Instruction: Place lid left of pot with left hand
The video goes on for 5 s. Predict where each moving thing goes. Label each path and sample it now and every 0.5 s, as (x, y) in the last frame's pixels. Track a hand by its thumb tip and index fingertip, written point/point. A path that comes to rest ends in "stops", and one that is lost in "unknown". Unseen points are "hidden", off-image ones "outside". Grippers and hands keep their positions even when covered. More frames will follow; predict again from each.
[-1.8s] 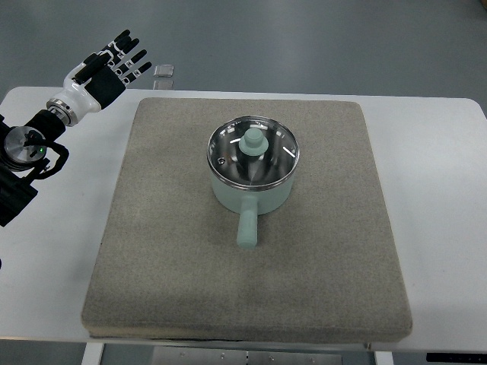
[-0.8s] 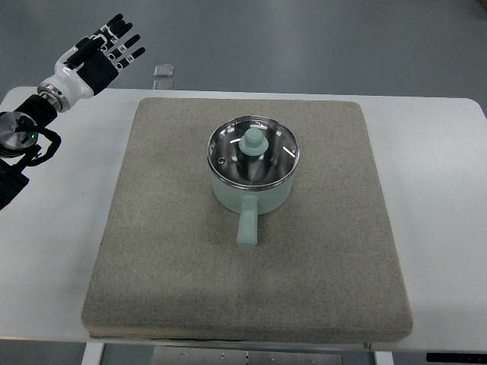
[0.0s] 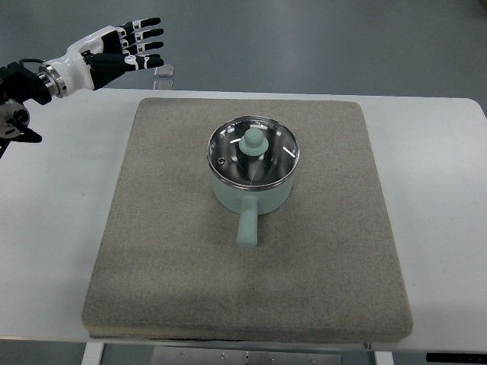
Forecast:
black and white robot hand: (162, 62)/(159, 21) (179, 73)/(194, 12) (183, 102)/(214, 41) (208, 124)/(260, 70) (223, 133)/(279, 90) (236, 142)/(295, 107) (239, 146)/(298, 114) (241, 148)/(294, 121) (245, 147)/(287, 128) (248, 145)/(284, 130) (248, 143)/(277, 133)

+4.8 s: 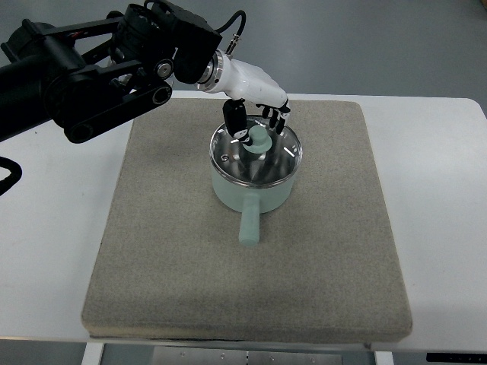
black and white robot hand: (250, 143)/(279, 133) (244, 144)/(275, 132) (237, 144)/(271, 131) (231, 146)/(267, 132) (228, 151)/(265, 137) (230, 149)/(265, 136) (234, 150)/(265, 139) (238, 148)/(267, 137) (239, 148)/(264, 139) (244, 148)/(264, 141) (245, 146)/(264, 142)

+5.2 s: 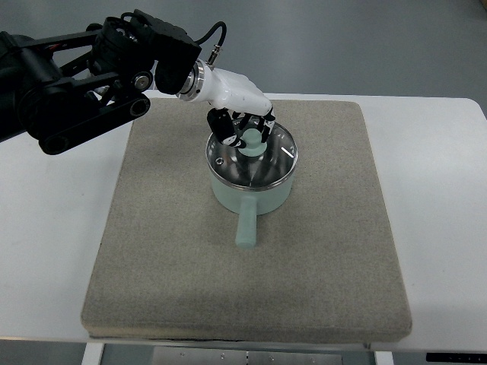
glass lid with mint green knob: (252, 152) (253, 149) (251, 145) (226, 124) (183, 116) (152, 135) (160, 145) (165, 146) stops
black and white robot hand: (244, 146)/(263, 141) (245, 140)/(264, 136) (244, 137)/(263, 132) (219, 116)/(238, 110) (176, 108)/(193, 101) (145, 129)/(160, 121) (153, 140)/(167, 131) (152, 145)/(181, 114) (140, 115)/(166, 76) (125, 62)/(130, 33) (116, 25)/(107, 5)

